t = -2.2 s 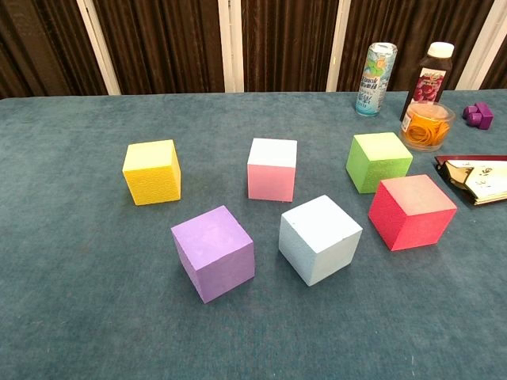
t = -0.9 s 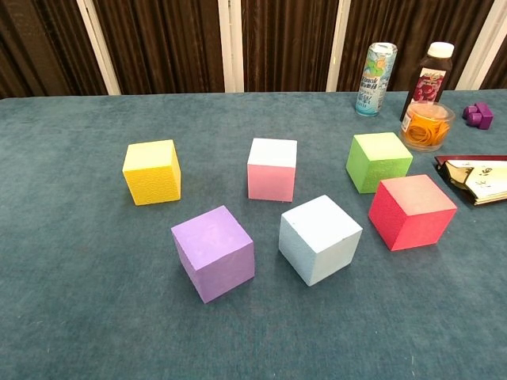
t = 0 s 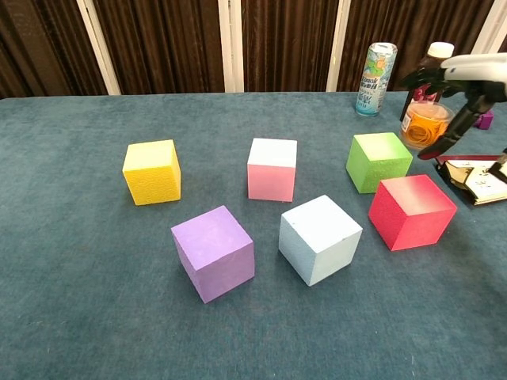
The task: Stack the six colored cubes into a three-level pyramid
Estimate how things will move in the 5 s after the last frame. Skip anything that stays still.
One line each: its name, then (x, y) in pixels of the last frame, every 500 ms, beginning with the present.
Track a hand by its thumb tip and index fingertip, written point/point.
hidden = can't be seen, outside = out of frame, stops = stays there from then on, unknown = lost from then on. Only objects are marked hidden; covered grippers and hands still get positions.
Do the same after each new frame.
green cube: (379, 162) (379, 162) (379, 162) (379, 162) (378, 162) (375, 164) (363, 161) (350, 178) (349, 167) (340, 168) (327, 168)
right robot hand: (421, 156)/(402, 85) (396, 168)/(378, 112) (387, 173)/(368, 123) (382, 172)/(368, 134) (375, 166)/(363, 129) (370, 168)/(359, 132) (358, 164)/(348, 129) (341, 182)/(334, 147) (336, 172)/(333, 137) (327, 172)/(324, 138) (312, 171)/(312, 138)

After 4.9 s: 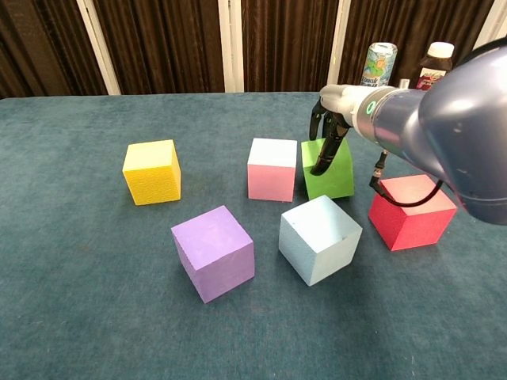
green cube: (327, 169) (325, 165) (316, 163) (312, 160) (321, 159) (326, 162) (330, 165) (327, 170) (323, 171) (318, 170) (313, 170)
right robot hand: (313, 172)/(312, 139) (310, 167)/(311, 135) (301, 164)/(304, 132) (297, 160)/(301, 128) (307, 159)/(310, 126) (313, 163)/(316, 129) (316, 167)/(318, 132) (313, 172)/(316, 137) (309, 173)/(313, 139) (303, 173)/(309, 138) (299, 173)/(304, 138)

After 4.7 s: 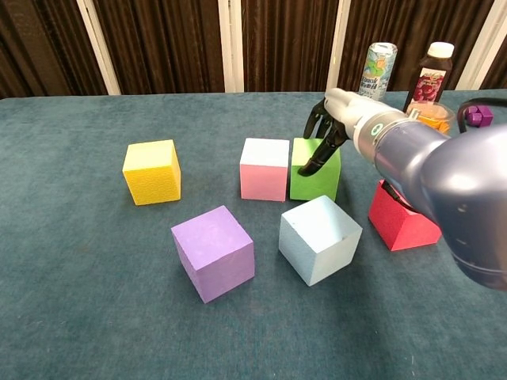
right robot hand: (300, 173)/(306, 137) (298, 174)/(303, 138) (296, 176)/(302, 140) (298, 177)/(303, 141) (296, 177)/(302, 141) (297, 175)/(301, 133) (298, 177)/(300, 131) (297, 174)/(301, 127) (296, 173)/(300, 125) (295, 174)/(298, 128) (297, 177)/(300, 131)

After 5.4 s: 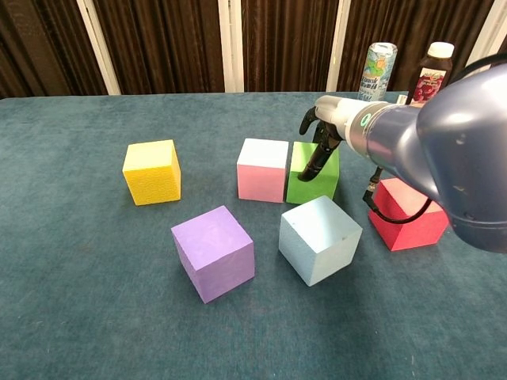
left robot hand: outside outside outside outside outside outside outside (75, 170)/(98, 103) (121, 174)/(135, 116) (141, 174)/(152, 127) (148, 173)/(157, 134)
right robot hand: (300, 178)/(302, 133) (303, 183)/(301, 129) (314, 171)/(312, 105) (330, 147)/(328, 78) outside outside outside outside outside outside outside

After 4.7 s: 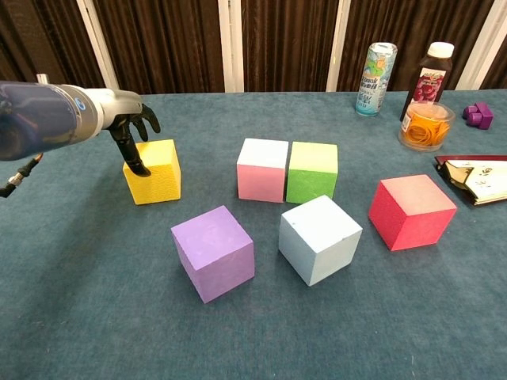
yellow cube: (153, 172) (153, 170) (162, 156) (175, 141) (188, 138) (197, 147) (203, 152) (207, 155) (212, 159) (216, 160) (217, 163)
left robot hand: (147, 174)/(158, 131) (148, 173)/(157, 137) (156, 161)/(166, 126) (166, 143)/(185, 110) (177, 141)/(196, 108) (188, 151)/(207, 117) (194, 156)/(212, 122) (199, 159)/(216, 125) (205, 164)/(222, 129) (210, 165)/(226, 130) (212, 168)/(228, 132)

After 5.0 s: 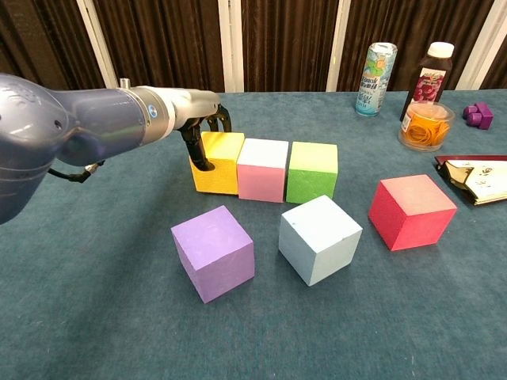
left robot hand: (212, 168)/(228, 132) (215, 171)/(231, 135) (216, 172)/(236, 126) (223, 143)/(245, 84) (101, 53)/(125, 12) outside outside outside outside outside outside
right robot hand: outside outside outside outside outside (479, 126)/(505, 51) (469, 178)/(452, 102) (449, 220)/(397, 151) (427, 216)/(386, 164) (421, 215)/(386, 169) (420, 217)/(389, 174)

